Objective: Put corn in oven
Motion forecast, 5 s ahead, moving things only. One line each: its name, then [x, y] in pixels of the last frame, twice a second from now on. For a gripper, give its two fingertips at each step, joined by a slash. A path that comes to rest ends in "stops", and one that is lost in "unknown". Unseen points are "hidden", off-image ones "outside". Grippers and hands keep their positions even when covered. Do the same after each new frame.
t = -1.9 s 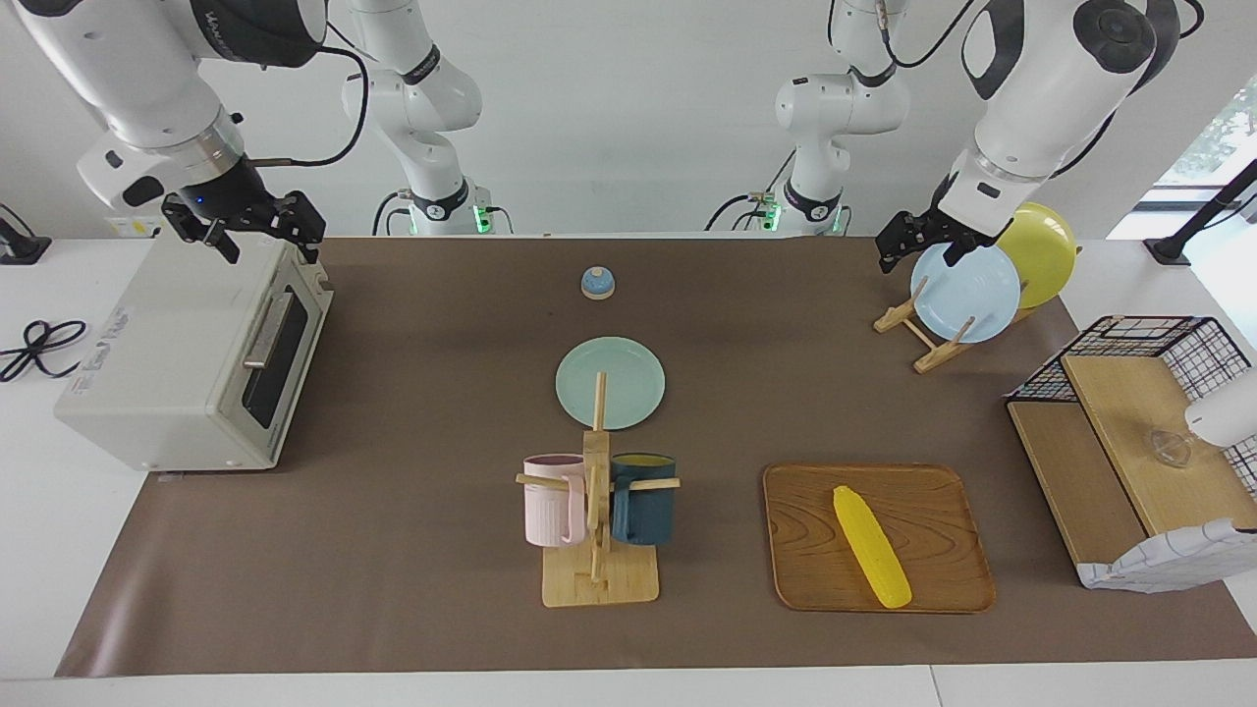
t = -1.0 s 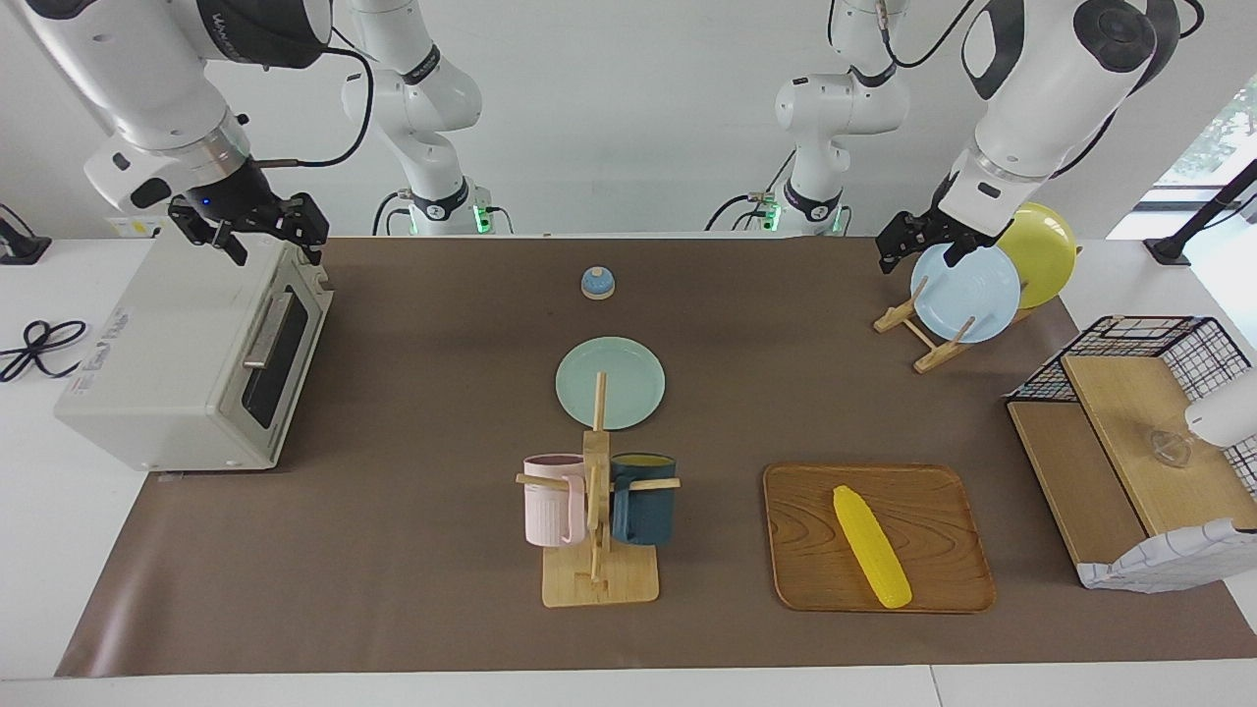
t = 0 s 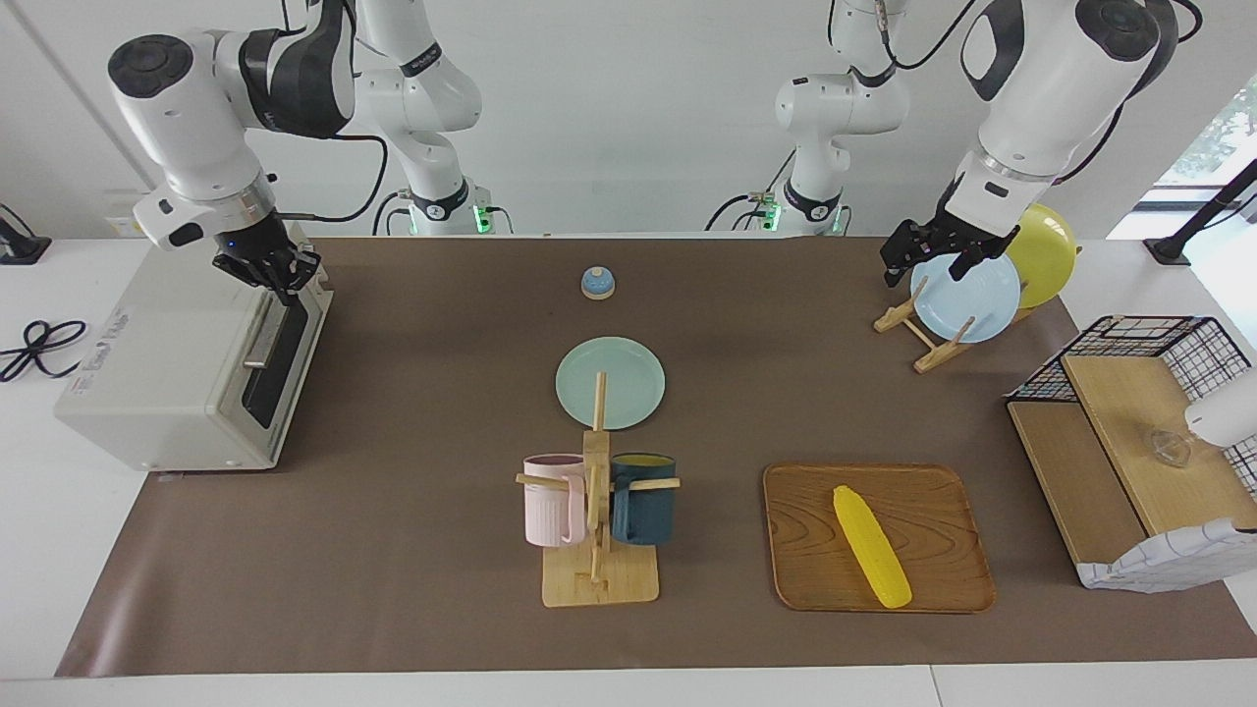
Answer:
yellow corn cob: [872, 546] [872, 546] [872, 546] [872, 546] [872, 546] [872, 546] [868, 542] [808, 421] [725, 351] [678, 357] [632, 367]
oven door with glass window: [277, 357] [277, 357] [277, 357] [288, 357] [319, 365] [344, 387] stops
robot's left gripper: [894, 285]/[953, 279] [891, 373]/[948, 366] [873, 498]/[927, 489] [863, 536]/[916, 527] [846, 549]/[900, 542] [857, 558]/[897, 552] [855, 553]/[886, 549] [801, 435]/[833, 430] [638, 344]/[668, 340] [598, 372]/[626, 370] [590, 380]/[618, 378]
robot's right gripper: [281, 301]/[282, 301] [268, 316]/[268, 316] [263, 326]/[263, 326] [295, 332]/[296, 332] [354, 357]/[354, 357] [393, 390]/[394, 390] [396, 390]/[397, 390] [404, 389]/[410, 389] [395, 385]/[441, 386] stops

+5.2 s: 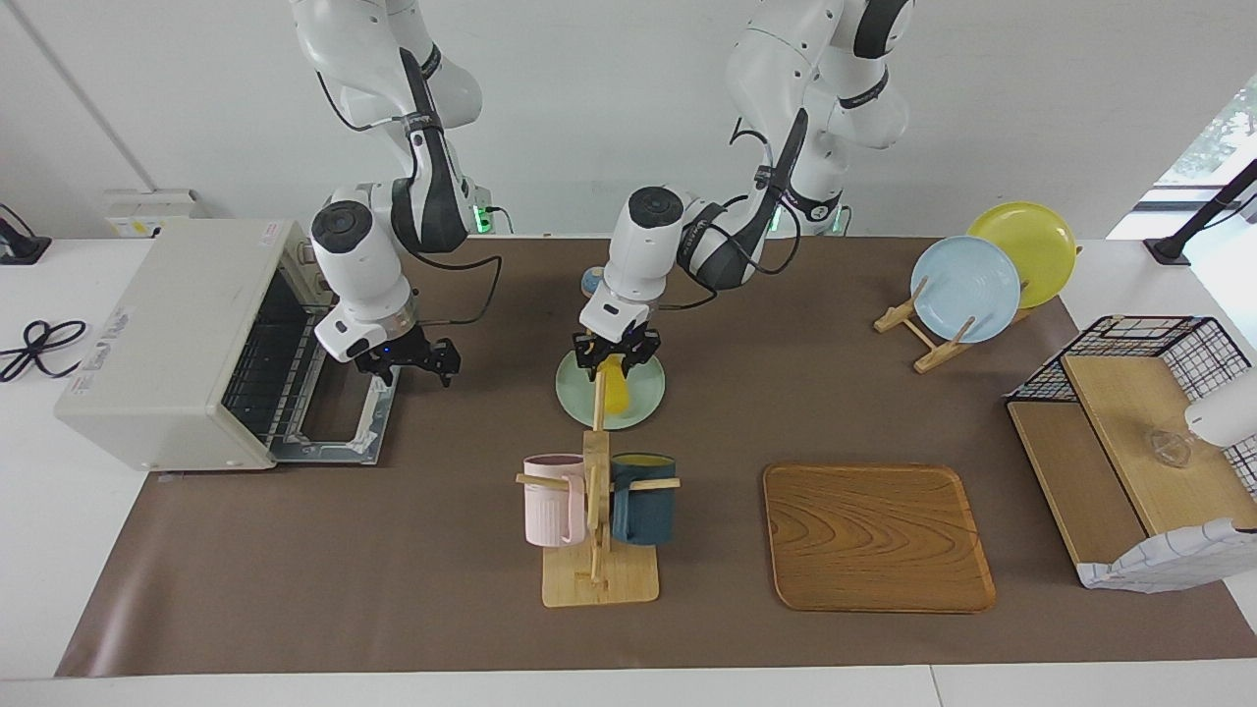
yellow corn cob: [611, 371] [607, 382] [607, 383] [607, 383] [607, 383] [607, 383] [602, 380] [531, 373] [433, 364] [342, 359] [277, 359]
pale green plate: [609, 383] [609, 383] [609, 383] [609, 383] [609, 383] [609, 383] [605, 380] [536, 374] [439, 368] [349, 363] [285, 363]
robot's left gripper: [586, 379]/[622, 376] [624, 364]/[675, 356] [767, 337]/[821, 326] [861, 280]/[918, 271] [875, 259]/[932, 251] [880, 276]/[939, 269] stops
robot's right gripper: [390, 384]/[444, 385] [390, 384]/[444, 385] [438, 368]/[494, 367] [549, 344]/[607, 342] [642, 370]/[694, 369] [642, 382]/[681, 380] [649, 378]/[657, 377] [621, 377]/[623, 377] [505, 372]/[507, 372] [381, 356]/[383, 356] [340, 363]/[343, 363]

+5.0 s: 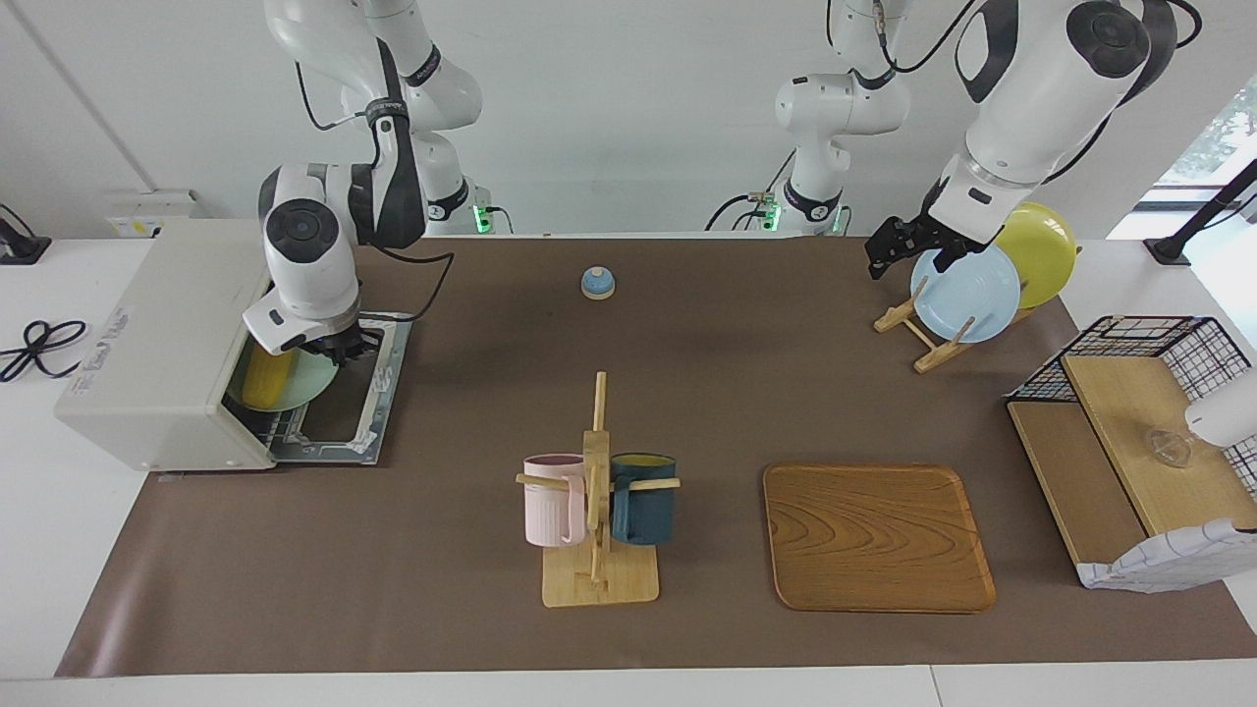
pale green plate: [281, 363] [270, 362] [262, 362] [266, 363] [270, 361] [271, 359] [271, 359] [271, 359] [271, 359] [269, 359] [255, 356]
robot's right gripper: [337, 363]/[339, 363] [318, 362]/[320, 362] [315, 363]/[317, 363] [314, 364]/[324, 365] [330, 366]/[343, 367] [374, 374]/[375, 374] [406, 392]/[407, 392] [408, 398]/[409, 398] [404, 399]/[404, 399] [396, 396]/[397, 396] [371, 370]/[372, 370]

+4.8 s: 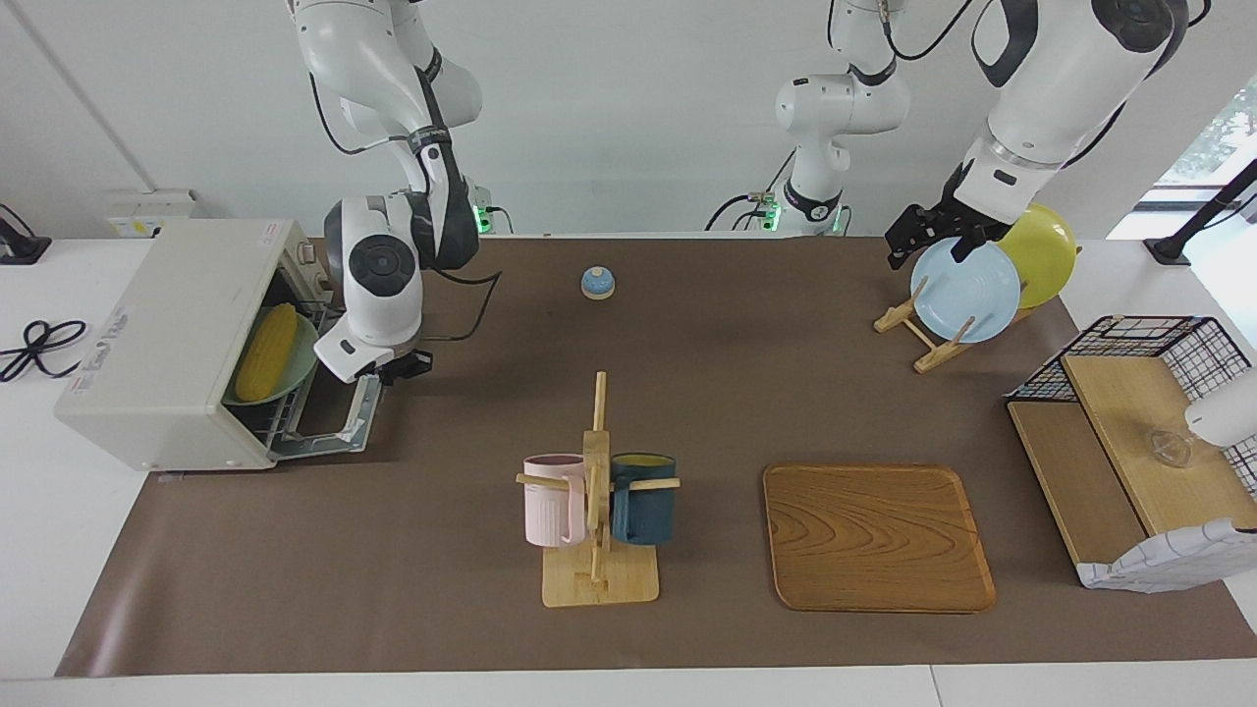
oven door with glass window: [338, 379] [304, 363] [280, 358] stops
robot's right gripper: [385, 381]/[386, 381] [318, 344]/[318, 344] [265, 333]/[266, 333] [260, 310]/[260, 310] [270, 278]/[271, 279] [273, 278]/[303, 278] [256, 267]/[324, 266] [270, 250]/[340, 248] [268, 256]/[337, 256] [254, 263]/[325, 264] [249, 262]/[320, 264]

